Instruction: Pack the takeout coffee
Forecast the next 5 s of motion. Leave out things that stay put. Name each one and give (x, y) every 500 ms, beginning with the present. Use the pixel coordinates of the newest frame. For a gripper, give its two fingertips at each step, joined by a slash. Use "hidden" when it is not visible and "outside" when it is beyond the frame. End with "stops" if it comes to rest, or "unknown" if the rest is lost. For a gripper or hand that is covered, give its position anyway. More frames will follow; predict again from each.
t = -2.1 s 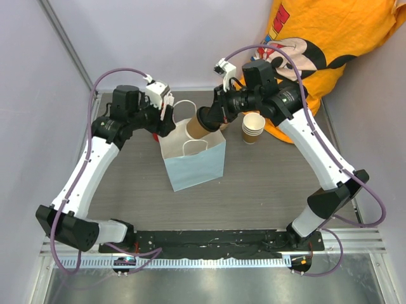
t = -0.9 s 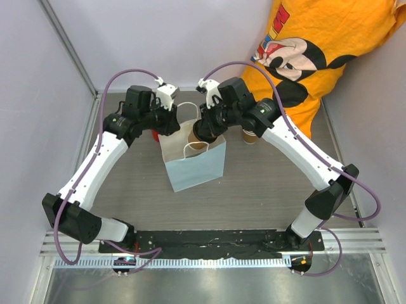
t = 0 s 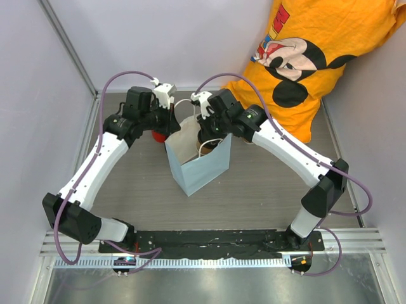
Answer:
robot's right gripper: (204, 140)/(205, 139) (205, 144)/(205, 143) (205, 144)/(206, 144) (209, 148)/(209, 148) (209, 148)/(210, 148) (210, 150)/(211, 149) stops

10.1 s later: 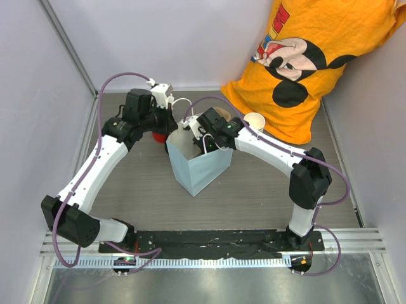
robot's right gripper: (208, 155)/(208, 155) (208, 155)/(209, 154) (208, 154)/(209, 154) (209, 154)/(209, 153) (208, 153)/(209, 153) (208, 153)/(209, 152) (207, 154)/(211, 149) (206, 155)/(213, 146) (206, 156)/(215, 144) (208, 153)/(219, 139) (204, 142)/(216, 128)

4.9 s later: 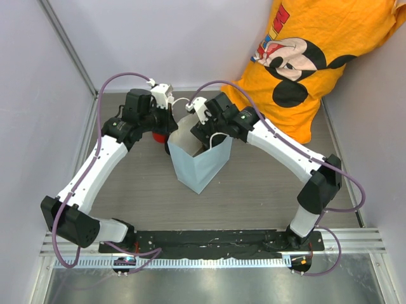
robot's left gripper: (177, 126)/(177, 126) (174, 126)/(181, 128) (171, 126)/(184, 130) (169, 121)/(189, 129) (150, 100)/(173, 113) (129, 123)/(152, 131) (139, 120)/(157, 126) (144, 118)/(159, 122) (148, 117)/(157, 121) (151, 119)/(154, 120) (151, 119)/(151, 119)
robot's right gripper: (205, 145)/(216, 131) (204, 142)/(215, 126) (205, 140)/(215, 123) (206, 136)/(217, 116) (214, 138)/(223, 115) (235, 119)/(250, 97) (237, 118)/(254, 98) stops

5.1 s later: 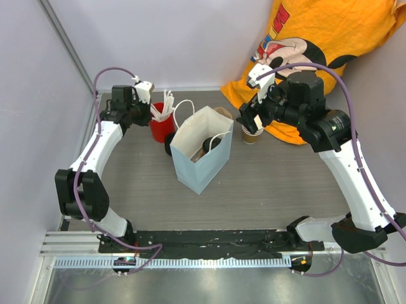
white wrapped straw: (157, 117) (154, 112) (152, 109) (152, 110) (151, 113) (158, 111) (165, 110) (172, 110) (181, 123) (188, 137) (192, 153)
robot's left gripper: (150, 118)/(151, 118) (146, 106)/(147, 107) (145, 108)/(146, 109) (146, 108)/(147, 108) (144, 111)/(144, 111) (134, 105)/(134, 105) (128, 105)/(128, 105) (146, 114)/(147, 115) (174, 129)/(175, 129) (182, 135)/(182, 136) (182, 149)/(182, 150)
robot's right gripper: (238, 117)/(254, 98) (238, 117)/(254, 98) (239, 117)/(255, 98) (239, 117)/(255, 98) (239, 118)/(254, 98) (239, 117)/(255, 98) (243, 113)/(261, 95) (248, 111)/(268, 94) (252, 108)/(272, 92) (255, 106)/(275, 91) (255, 106)/(276, 91)

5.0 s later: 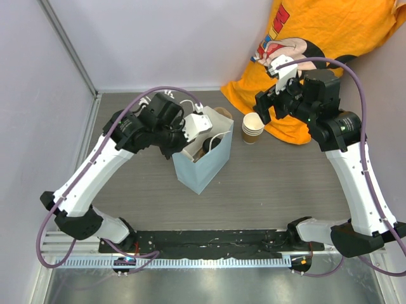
brown coffee cup with black lid: (211, 148) (211, 148) (211, 148) (211, 148) (211, 148) (211, 148) (211, 148) (211, 148) (211, 148) (213, 151) (220, 161)
light blue paper bag: (201, 150) (201, 150) (201, 150) (201, 150) (201, 150) (201, 150) (201, 150) (201, 150) (201, 150) (203, 152) (208, 160)
robot's left gripper: (182, 149)/(182, 150) (185, 146)/(186, 147) (183, 139)/(191, 153) (155, 101)/(176, 125) (158, 103)/(178, 122) (168, 104)/(182, 118) (175, 110)/(179, 113) (177, 111)/(178, 112) (178, 111)/(179, 111) (179, 110)/(180, 111) (185, 112)/(186, 112)
robot's right gripper: (255, 106)/(276, 91) (256, 107)/(276, 91) (256, 107)/(276, 91) (245, 123)/(259, 103) (237, 146)/(241, 124) (228, 151)/(229, 132) (224, 142)/(226, 128) (226, 135)/(228, 124) (223, 133)/(224, 131) (226, 136)/(226, 136) (229, 147)/(229, 146)

